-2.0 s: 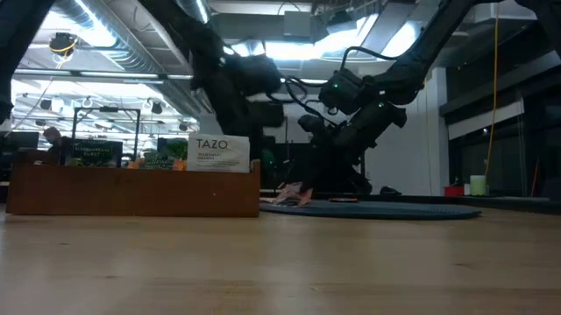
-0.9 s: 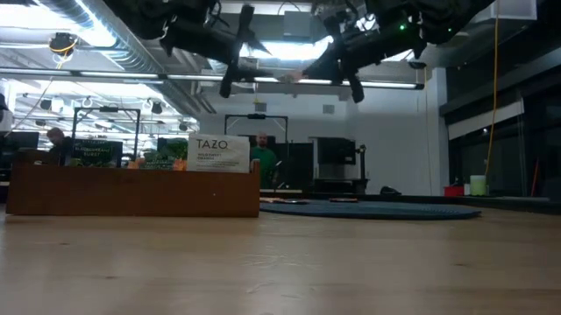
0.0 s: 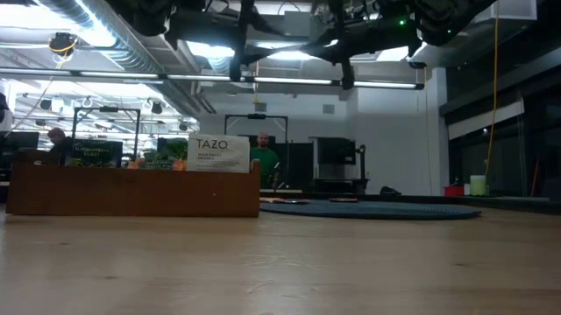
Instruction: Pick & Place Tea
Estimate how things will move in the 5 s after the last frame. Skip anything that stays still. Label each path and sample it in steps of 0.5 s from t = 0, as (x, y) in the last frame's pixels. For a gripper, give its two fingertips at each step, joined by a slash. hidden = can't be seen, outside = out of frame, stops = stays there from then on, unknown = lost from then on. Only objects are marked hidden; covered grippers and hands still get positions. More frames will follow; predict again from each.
peach-colored tea packet: (288, 48) (286, 40) (285, 38) (256, 38) (182, 50) (126, 99) (149, 132) (154, 150) (161, 154) (160, 162) (159, 179)
robot's left gripper: (281, 49)/(285, 33) (285, 39)/(285, 38) (287, 35)/(287, 35) (251, 36)/(251, 36) (175, 44)/(175, 43) (123, 88)/(123, 87) (150, 115)/(150, 115) (152, 139)/(152, 139) (157, 137)/(157, 137) (161, 141)/(157, 138) (165, 132)/(160, 125)
robot's right gripper: (300, 50)/(301, 52) (299, 42)/(299, 43) (295, 36)/(295, 43) (320, 82)/(323, 95) (334, 99)/(338, 110) (337, 104)/(341, 114) (340, 108)/(344, 118) stops

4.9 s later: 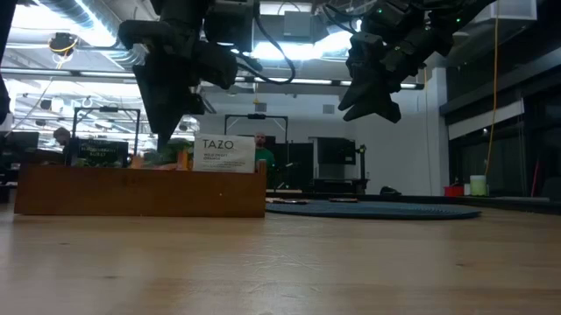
robot's left gripper: (163, 139)/(157, 132) (222, 120)/(225, 116) (219, 170)/(223, 170) (207, 172)/(211, 168) (193, 183)/(196, 181) (194, 183)/(193, 181) (190, 199)/(188, 199) (188, 208)/(186, 208) (183, 209)/(183, 209) (190, 193)/(190, 193) (189, 160)/(189, 160)
robot's right gripper: (340, 110)/(344, 120) (330, 105)/(334, 114) (327, 122)/(332, 130) stops

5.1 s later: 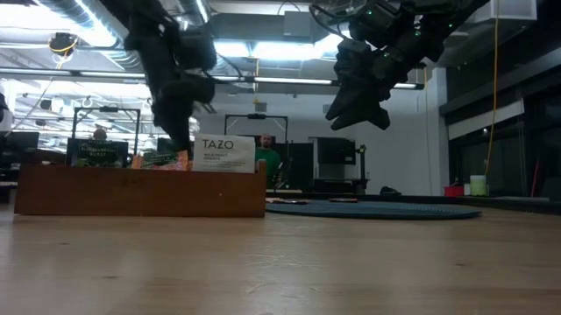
dark blue-green tea packet: (192, 157) (181, 121) (146, 93) (110, 66) (104, 106) (96, 139) (89, 151) (90, 162) (93, 179) stops
robot's left gripper: (188, 151)/(188, 151) (174, 105)/(174, 105) (147, 58)/(147, 58) (104, 52)/(104, 52) (93, 83)/(93, 83) (90, 114)/(90, 114) (77, 125)/(77, 125) (80, 124)/(81, 124) (88, 123)/(91, 122) (179, 101)/(182, 99) (259, 113)/(262, 109)

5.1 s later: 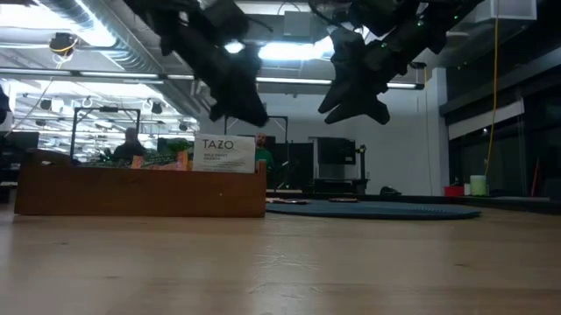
gray-green tea packet: hidden hidden hidden hidden hidden hidden hidden hidden (250, 80) (267, 64) (274, 55)
robot's left gripper: (264, 124)/(267, 120) (239, 165)/(243, 164) (213, 196)/(218, 196) (204, 197)/(216, 195) (209, 204)/(226, 200) (206, 209)/(213, 208) (200, 200)/(201, 200) (201, 148)/(201, 148) (232, 92)/(233, 92) (259, 74)/(260, 74) (268, 63)/(268, 62)
robot's right gripper: (320, 113)/(326, 122) (321, 115)/(328, 123) (320, 114)/(327, 122) (319, 113)/(326, 121) (316, 109)/(323, 118) (316, 109)/(322, 117) (316, 108)/(322, 117) (298, 81)/(303, 93) (285, 48)/(289, 62) (285, 46)/(289, 59) (287, 45)/(291, 56)

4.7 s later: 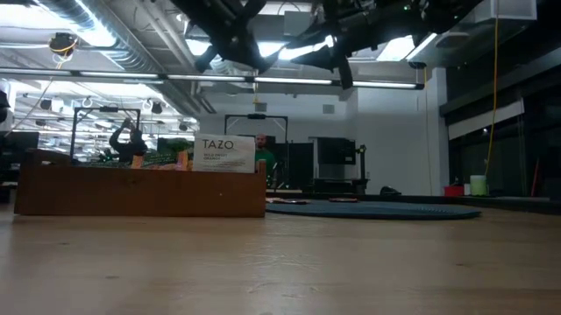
gray-green tea packet: (270, 60) (276, 52) (282, 57) (280, 58) (272, 50) (269, 42) (270, 38) (267, 37) (263, 36) (259, 36) hidden
robot's left gripper: (265, 67)/(265, 67) (272, 60)/(273, 59) (280, 65)/(281, 64) (280, 66)/(282, 64) (257, 48)/(262, 36) (249, 41)/(252, 26) (261, 40)/(263, 27) (274, 31)/(275, 15) (274, 29)/(274, 21) (274, 27)/(274, 27) (239, 0)/(239, 0)
robot's right gripper: (286, 49)/(290, 61) (287, 44)/(291, 54) (290, 49)/(296, 58) (291, 55)/(291, 56) (285, 48)/(285, 48) (284, 43)/(284, 43) (284, 36)/(284, 36) (284, 36)/(284, 36) (284, 36)/(284, 36) (286, 42)/(287, 48) (285, 24)/(286, 47)

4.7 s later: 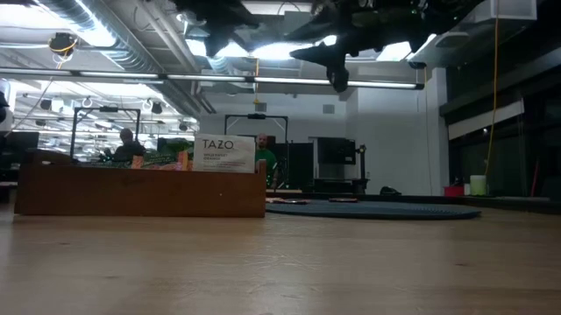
gray-green tea packet: (257, 36) hidden hidden hidden hidden hidden (256, 3) (261, 9) (261, 15) (259, 19) (252, 26)
robot's left gripper: (257, 24)/(257, 24) outside outside outside outside outside outside (255, 8)/outside (249, 11)/outside (251, 13)/(250, 1) (247, 13)/(247, 13)
robot's right gripper: (288, 39)/(289, 55) (281, 4)/(280, 28) outside/(265, 15) outside/(262, 1) outside outside (270, 7)/(270, 9) (275, 20)/(275, 22) (274, 25)/(274, 27) (273, 27)/(273, 29) (272, 22)/(273, 33)

